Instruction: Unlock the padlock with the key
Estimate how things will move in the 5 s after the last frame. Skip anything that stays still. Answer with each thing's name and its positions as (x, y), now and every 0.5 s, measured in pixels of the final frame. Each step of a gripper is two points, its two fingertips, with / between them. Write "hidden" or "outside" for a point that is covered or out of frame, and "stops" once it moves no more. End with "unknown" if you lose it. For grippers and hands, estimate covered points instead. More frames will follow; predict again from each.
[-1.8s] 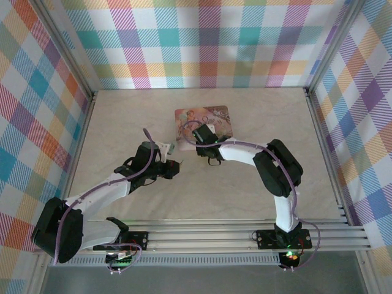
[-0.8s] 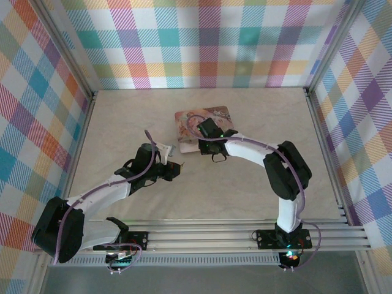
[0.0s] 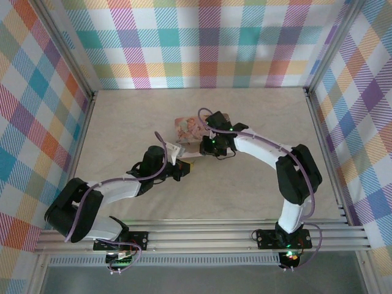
small blue padlock with key: hidden hidden (205, 151) (205, 151) (205, 150) (205, 149) (205, 149) (206, 149) (205, 155) (203, 161) (203, 164)
robot's left gripper: (192, 165)/(192, 165) (195, 163)/(195, 163) (198, 160)/(198, 160) (200, 157)/(200, 157) (200, 156)/(200, 156) (201, 155)/(201, 155) (201, 155)/(201, 155) (203, 153)/(203, 153) (204, 156)/(204, 156) (201, 166)/(201, 166) (200, 169)/(200, 169)
robot's right gripper: (203, 151)/(206, 152) (204, 147)/(208, 148) (203, 147)/(206, 149) (203, 147)/(206, 149) (203, 146)/(206, 148) (204, 145)/(207, 147) (204, 146)/(207, 148) (205, 146)/(208, 148) (205, 149)/(208, 151) (201, 159)/(204, 160) (201, 161)/(204, 162)

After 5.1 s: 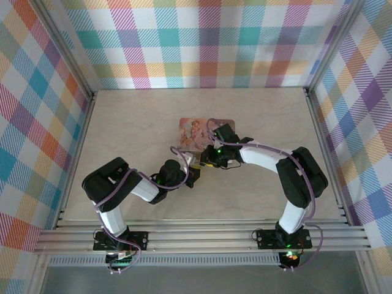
robot's right gripper: (201, 161)/(205, 163) (197, 163)/(202, 166) (203, 165)/(211, 169) (203, 164)/(210, 168) (203, 163)/(210, 168) (204, 164)/(209, 168) (209, 166)/(210, 168) (208, 169)/(215, 174) (207, 167)/(212, 171) (208, 168)/(208, 168) (211, 166)/(213, 168)

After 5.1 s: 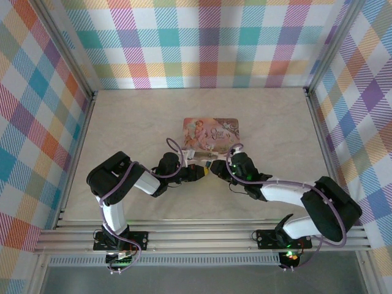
pink illustrated tin box: (211, 140) (212, 140) (211, 138) (209, 137) (209, 137) (210, 140) (209, 140) (208, 140) (206, 142) (203, 144) (201, 142)
robot's left gripper: (207, 171)/(207, 171) (208, 171)/(208, 171) (209, 170)/(209, 170) (209, 169)/(209, 169) (206, 169)/(209, 169) (201, 167)/(204, 167) (195, 163)/(197, 163) (187, 165)/(190, 165) (182, 168)/(185, 167) (178, 170)/(182, 170) (177, 170)/(181, 170)
robot's right gripper: (211, 165)/(216, 168) (210, 167)/(217, 171) (206, 162)/(212, 167) (206, 161)/(206, 161) (211, 163)/(212, 163) (217, 168)/(219, 167) (217, 167)/(218, 166) (211, 164)/(212, 162) (203, 165)/(203, 163) (204, 167)/(204, 165) (202, 164)/(202, 162)

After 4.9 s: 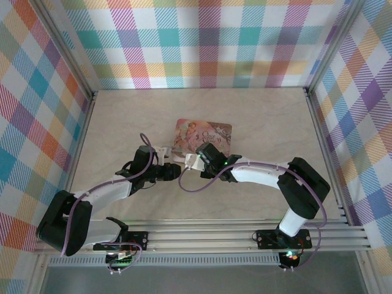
robot's left gripper: (178, 170)/(181, 170) (176, 169)/(180, 169) (175, 170)/(179, 170) (174, 169)/(178, 169) (169, 170)/(174, 169) (147, 162)/(166, 160) (138, 158)/(160, 155) (146, 157)/(167, 154) (150, 154)/(170, 152) (134, 144)/(156, 142) (123, 146)/(147, 145)
robot's right gripper: (202, 164)/(202, 162) (202, 164)/(202, 162) (201, 163)/(201, 161) (201, 155)/(201, 153) (198, 156)/(198, 155) (208, 147)/(210, 146) (257, 140)/(259, 140) (268, 147)/(269, 148) (264, 147)/(271, 147) (264, 133)/(286, 135) (262, 150)/(283, 152)

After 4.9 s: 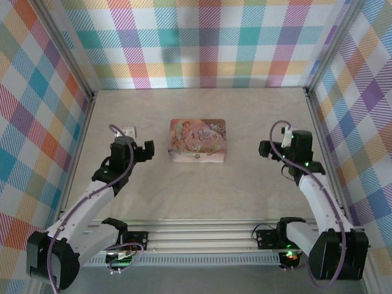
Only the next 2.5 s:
robot's left gripper: (124, 143)/(147, 142) (123, 152)/(146, 152) (124, 147)/(146, 146) stops
robot's right gripper: (264, 144)/(285, 147) (261, 148)/(282, 150) (263, 144)/(283, 145) (263, 144)/(283, 145) (262, 138)/(282, 140) (262, 138)/(282, 140)

